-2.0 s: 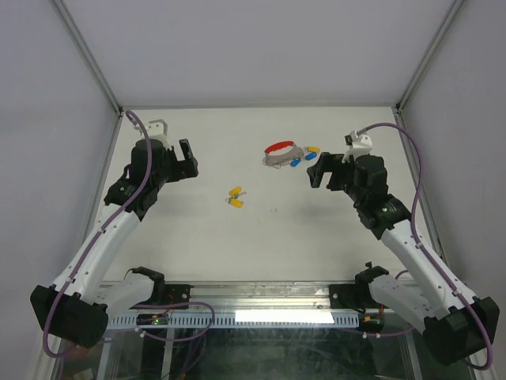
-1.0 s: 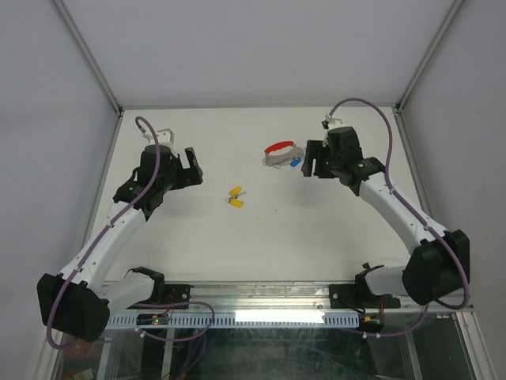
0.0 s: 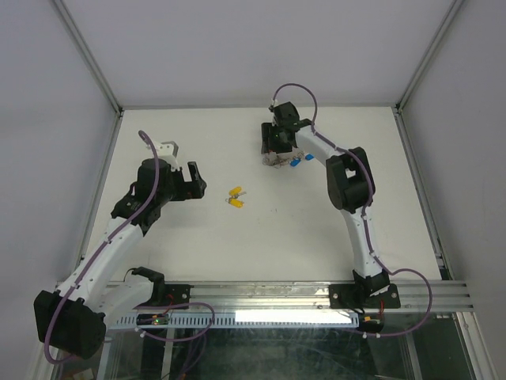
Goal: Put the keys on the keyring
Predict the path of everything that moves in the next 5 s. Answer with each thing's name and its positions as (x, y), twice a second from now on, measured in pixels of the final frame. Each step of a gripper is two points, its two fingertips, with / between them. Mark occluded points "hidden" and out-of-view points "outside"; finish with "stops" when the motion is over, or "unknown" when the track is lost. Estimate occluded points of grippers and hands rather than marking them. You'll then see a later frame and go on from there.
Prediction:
large metal keyring with red handle: (282, 154) (278, 159) (282, 197) (287, 234) (285, 233) (285, 233) (285, 233) (284, 243) (282, 251) stops
yellow-tagged key: hidden hidden hidden hidden (274, 201) hidden hidden hidden (256, 226) stops
blue-tagged key: (295, 161) (296, 162) hidden hidden (282, 200) hidden hidden hidden hidden hidden hidden
robot's right gripper: (264, 152)/(276, 152) (261, 163)/(274, 161) (265, 207)/(279, 203) (273, 251)/(289, 245) (290, 203)/(303, 203) (267, 217)/(282, 214) (261, 231)/(276, 226) (253, 239)/(266, 232) (264, 235)/(273, 230) (266, 230)/(276, 227) (257, 226)/(276, 223)

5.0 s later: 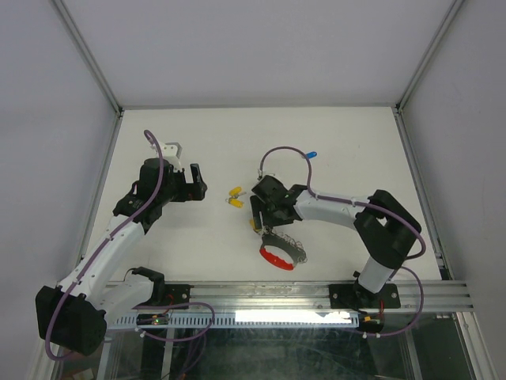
yellow-tagged key: (256, 226) (255, 224) hidden (240, 241) stops
robot's right gripper: (258, 226)/(277, 223) (245, 232)/(262, 228) (235, 251)/(249, 242) (250, 233)/(256, 230) (251, 237)/(258, 234) (255, 239)/(260, 237) (256, 240)/(259, 239) (258, 237)/(258, 237) (258, 229)/(258, 228) (259, 241)/(264, 238) (257, 244)/(264, 240)

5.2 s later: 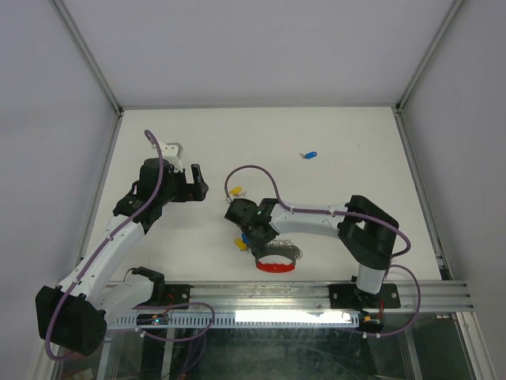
large metal keyring with red handle: (277, 257) (277, 257) (276, 255) (273, 252) (269, 247) (265, 237) (265, 237) (265, 238) stops
robot's left gripper: (181, 187)/(207, 187) (181, 187)/(207, 187) (181, 187)/(207, 187) (181, 187)/(208, 187) (195, 185)/(215, 189) (236, 203)/(242, 210) (248, 216)/(251, 225) (252, 222)/(257, 240) (255, 225)/(263, 244) (261, 228)/(266, 237) (264, 233)/(265, 236)
robot's right gripper: (258, 245)/(264, 241) (258, 243)/(258, 243) (259, 242)/(259, 242) (258, 232)/(258, 232) stops

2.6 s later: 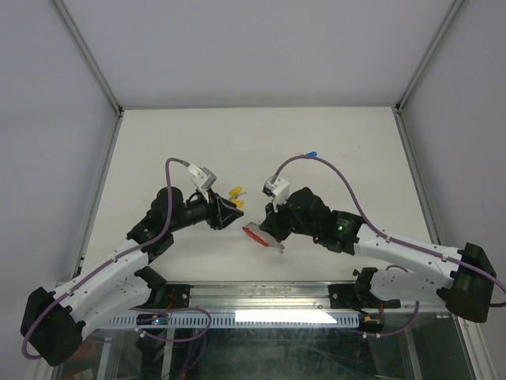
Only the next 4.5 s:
robot's left gripper: (237, 205)/(243, 211) (249, 218)/(252, 227) (252, 222)/(258, 240) (255, 225)/(264, 243) (261, 228)/(266, 237) (264, 233)/(265, 235) stops
robot's right gripper: (260, 227)/(260, 227) (260, 230)/(260, 230) (262, 230)/(262, 230) (262, 229)/(262, 229) (262, 230)/(262, 230) (261, 230)/(261, 230) (261, 229)/(261, 229) (265, 228)/(271, 220) (266, 234)/(270, 224) (264, 235)/(265, 228)

